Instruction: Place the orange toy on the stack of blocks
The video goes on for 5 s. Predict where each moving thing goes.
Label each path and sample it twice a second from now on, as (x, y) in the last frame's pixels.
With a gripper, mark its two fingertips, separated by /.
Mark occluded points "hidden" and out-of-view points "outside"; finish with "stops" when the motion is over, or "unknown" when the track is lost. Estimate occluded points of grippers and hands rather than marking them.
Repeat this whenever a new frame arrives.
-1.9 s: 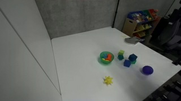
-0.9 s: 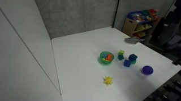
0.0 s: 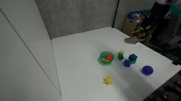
gripper: (151, 30)/(142, 33) (138, 35)/(129, 38) (126, 41)/(119, 44) (119, 46)/(112, 48) (115, 50)/(108, 52) (115, 53)/(108, 56) (114, 55)/(108, 58) (113, 56)/(107, 59) (112, 56)/(106, 59) (111, 56)/(105, 59) (110, 57)/(106, 58)

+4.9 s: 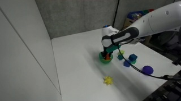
orange toy: (107, 57) (106, 56) (106, 53) (109, 48) (116, 46) (125, 48) (133, 50) (136, 51) (137, 53) (135, 55) (124, 59)
dark blue block: (133, 58) (133, 58) (133, 58) (133, 58) (133, 58) (133, 58) (133, 58) (133, 58) (133, 58) (132, 58) (128, 58)
gripper: (110, 56)/(106, 59) (108, 56)/(106, 57) (107, 52)/(106, 53) (110, 48)/(108, 48) (118, 45)/(116, 46) (127, 47)/(125, 47) (136, 50)/(135, 50) (140, 51)/(139, 51) (138, 51)/(136, 52) (138, 51)/(133, 53) (137, 47)/(129, 50)

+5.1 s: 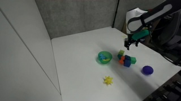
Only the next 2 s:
orange toy: (122, 60) (125, 70) (125, 71) stops
gripper: (137, 46)/(129, 50) (136, 40)/(128, 44) (136, 34)/(128, 37) (137, 32)/(129, 35) (147, 30)/(138, 33)

